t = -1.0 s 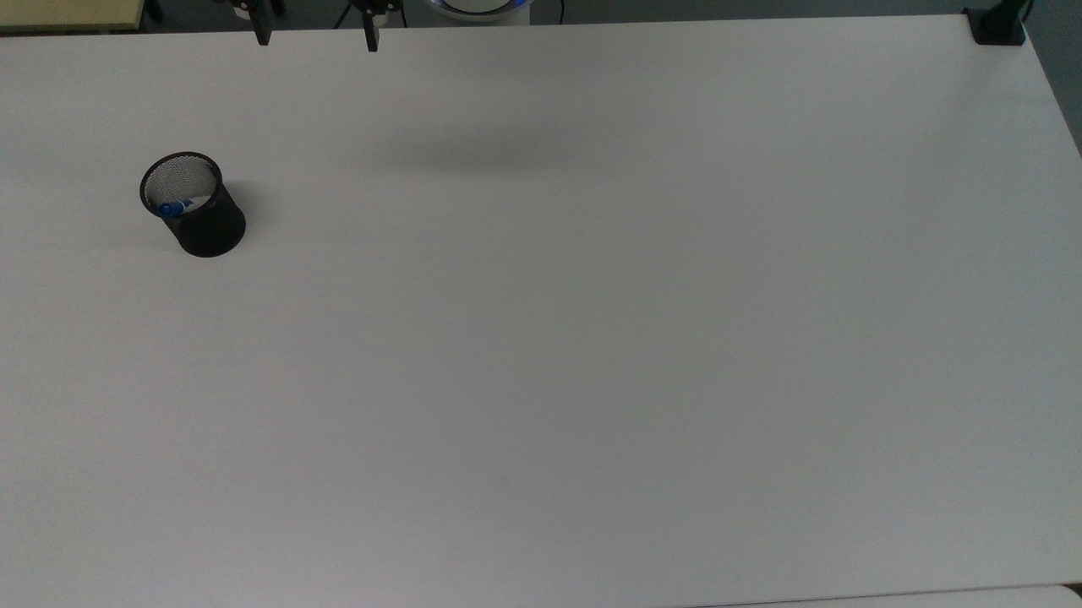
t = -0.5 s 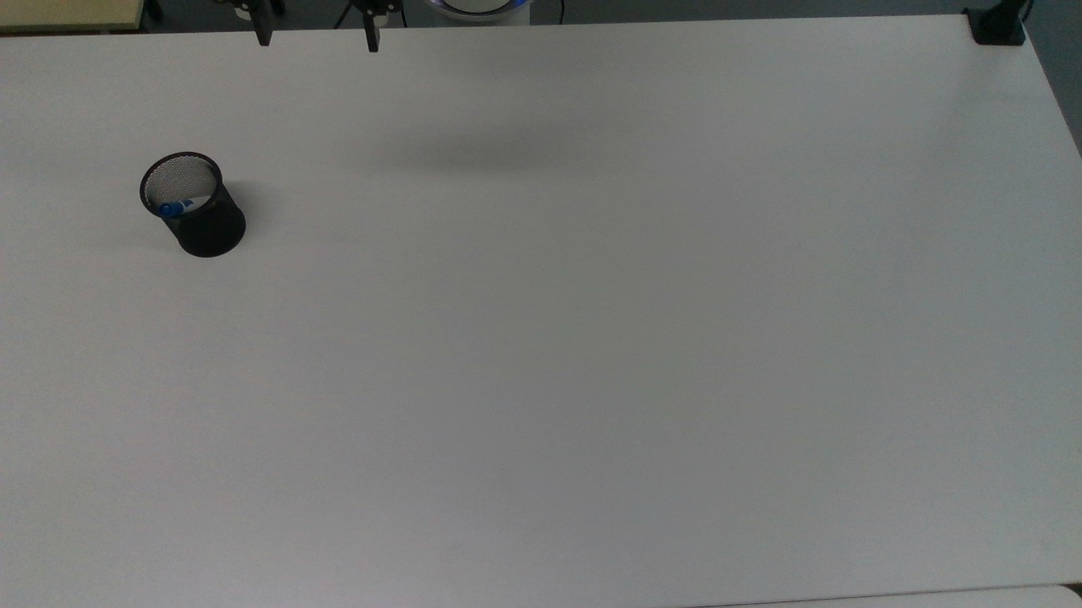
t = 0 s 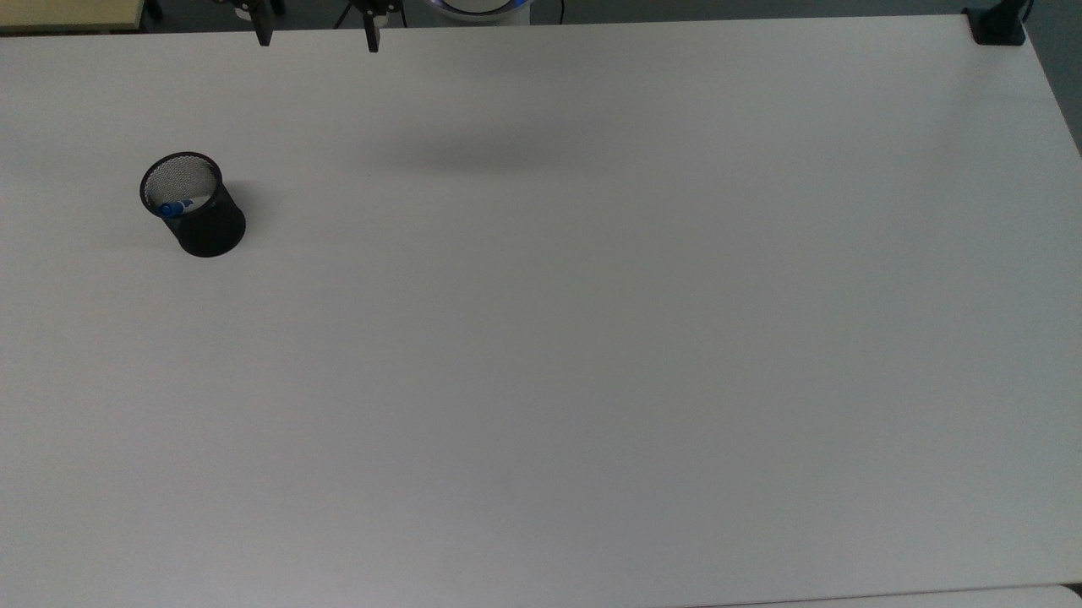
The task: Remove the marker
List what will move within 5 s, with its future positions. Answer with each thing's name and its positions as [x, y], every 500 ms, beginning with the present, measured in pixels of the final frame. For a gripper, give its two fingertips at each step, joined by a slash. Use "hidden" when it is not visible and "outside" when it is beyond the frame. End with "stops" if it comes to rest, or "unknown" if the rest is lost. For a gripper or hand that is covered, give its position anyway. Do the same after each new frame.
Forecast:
blue and white marker: [196, 206] [196, 206] [196, 206] [196, 206] [196, 206] [196, 206] [196, 206] [196, 206] [193, 206] [182, 202] [174, 190]
gripper: [271, 40]/[370, 47] [264, 42]/[362, 49] [231, 75]/[327, 83] [183, 153]/[273, 166] [164, 190]/[242, 205] [155, 208]/[219, 223] [150, 219]/[209, 233] [164, 224]/[197, 231] [161, 221]/[180, 226] [147, 210]/[161, 213] [140, 193]/[155, 196]

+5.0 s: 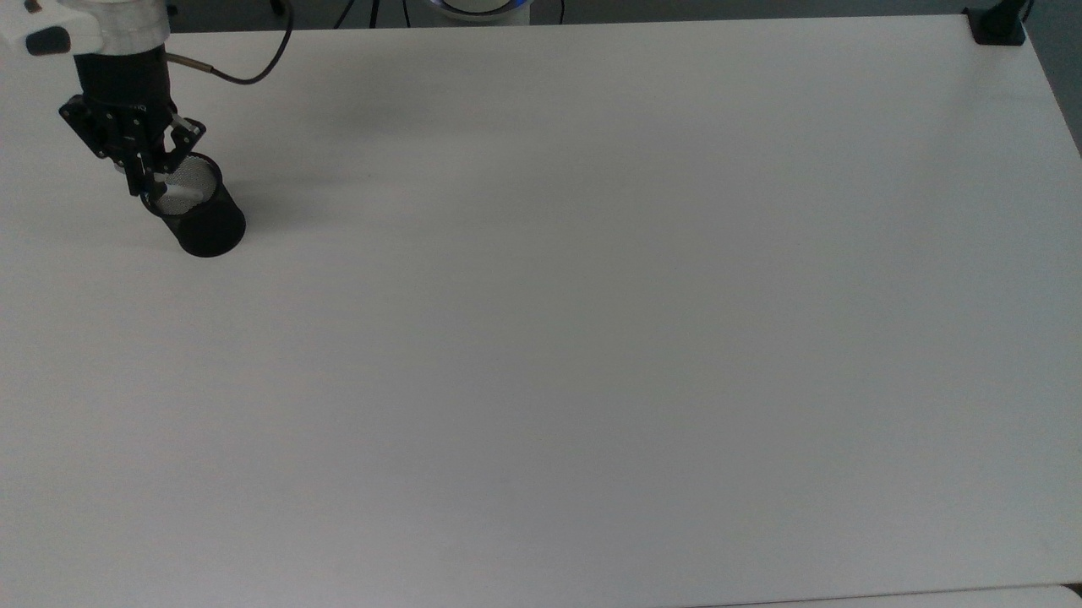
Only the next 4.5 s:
blue and white marker: [174, 191] [165, 113] [284, 113] [349, 163] [364, 214] [375, 238] [391, 238] [380, 238] [373, 238] [382, 238]
gripper: [141, 194]/[156, 197] [118, 102]/[134, 106] [254, 120]/[270, 121] [330, 194]/[345, 194] [347, 255]/[361, 256] [344, 275]/[376, 277] [317, 264]/[380, 270] [268, 161]/[355, 175] [256, 32]/[347, 49] [288, 13]/[379, 29]

